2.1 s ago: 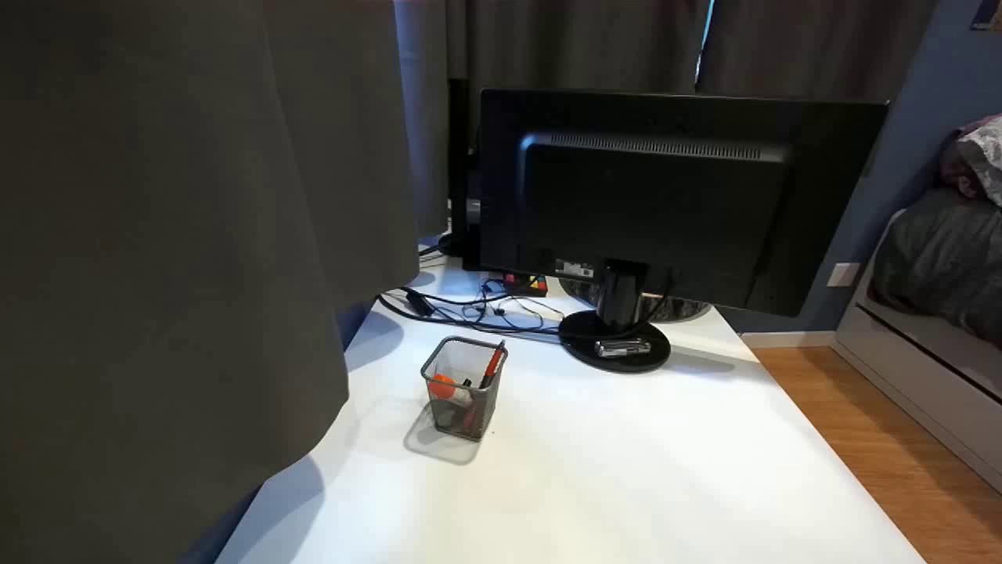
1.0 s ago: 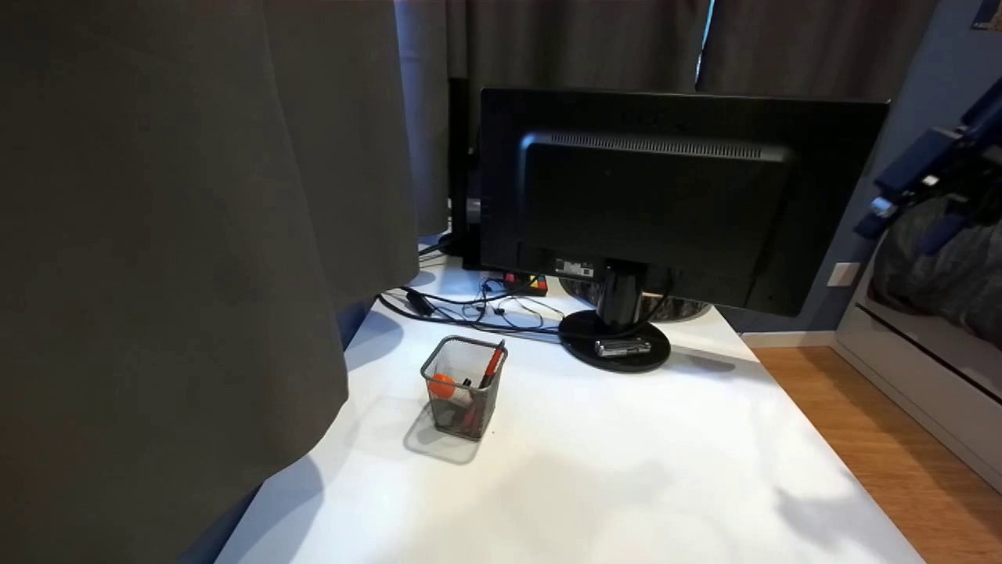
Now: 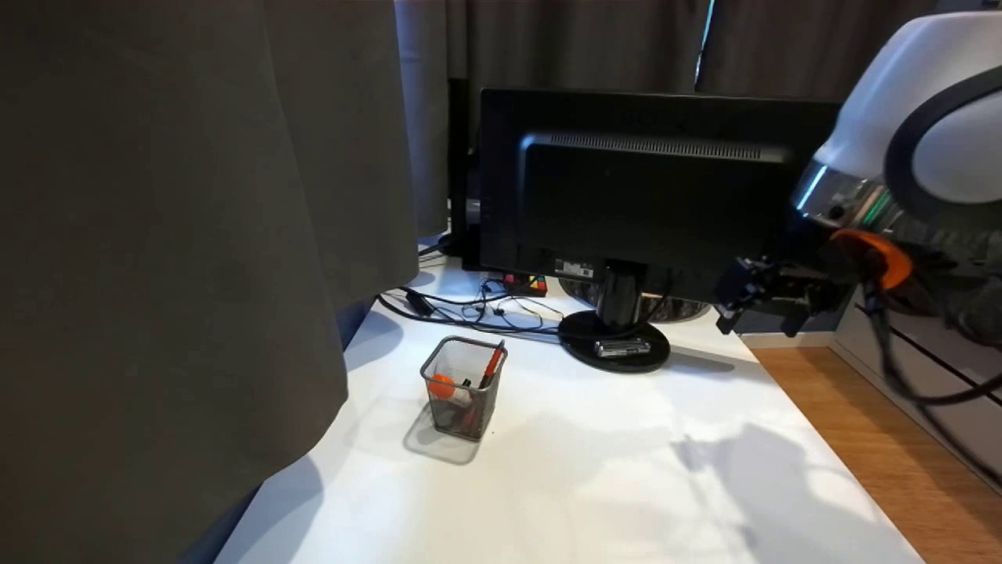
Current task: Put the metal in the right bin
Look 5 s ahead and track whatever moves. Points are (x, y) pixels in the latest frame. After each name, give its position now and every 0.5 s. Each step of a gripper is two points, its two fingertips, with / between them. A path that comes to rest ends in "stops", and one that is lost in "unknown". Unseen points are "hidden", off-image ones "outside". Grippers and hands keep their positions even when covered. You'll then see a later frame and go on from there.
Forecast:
gripper: (784, 333)/(725, 330) (681, 320)/(627, 331) (671, 318)/(616, 326) (640, 324)/(585, 320) (637, 349)/(585, 333) (629, 352)/(579, 333) (637, 356)/(587, 337) (646, 354)/(597, 336) (642, 349)/(606, 335) (614, 351)/(599, 346) (626, 349)/(607, 343)

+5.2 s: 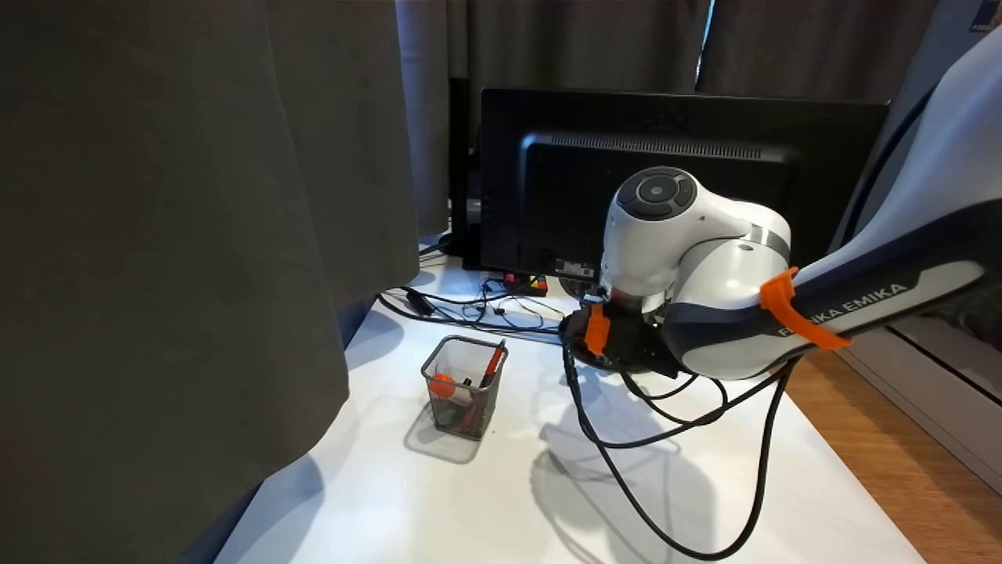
silver metal tool: hidden hidden hidden hidden hidden hidden (586, 335) (593, 354) (588, 369) stops
gripper: (634, 343)/(605, 332) (654, 353)/(604, 335) (645, 355)/(616, 344) (626, 349)/(612, 343) (601, 337)/(601, 337) (603, 338)/(602, 338) (592, 318)/(591, 318) (596, 339)/(595, 339) (604, 346)/(588, 341) (603, 346)/(562, 331) (614, 374)/(560, 358)

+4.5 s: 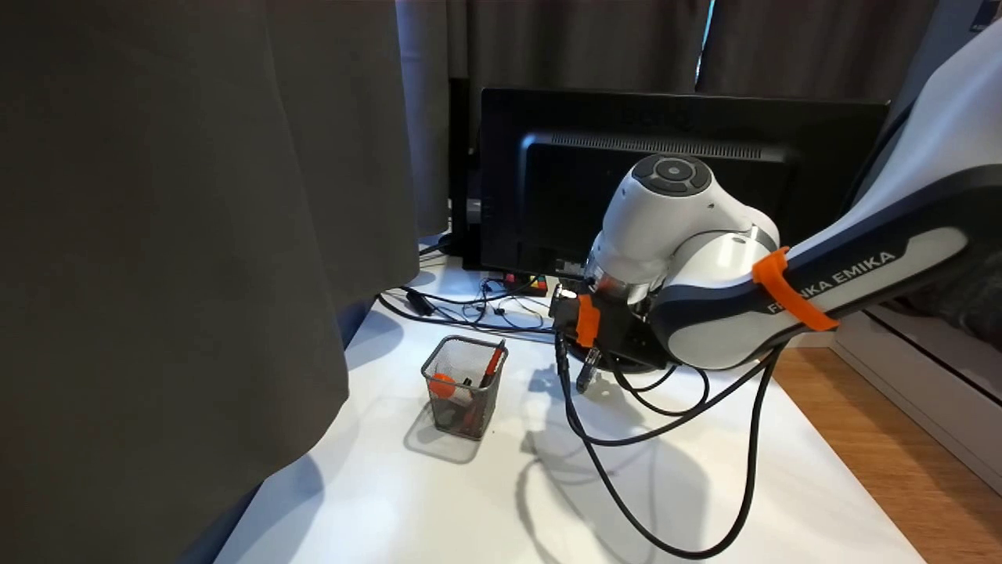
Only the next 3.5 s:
silver metal tool: (587, 371) (587, 371) (587, 371) (587, 370) (580, 346) (569, 323) (516, 310) (473, 299)
gripper: (603, 345)/(564, 331) (612, 373)/(558, 357) (634, 372)/(581, 358) (620, 370)/(580, 361) (602, 367)/(588, 364) (575, 305)/(564, 303) (506, 248)/(494, 246) (471, 292)/(458, 293)

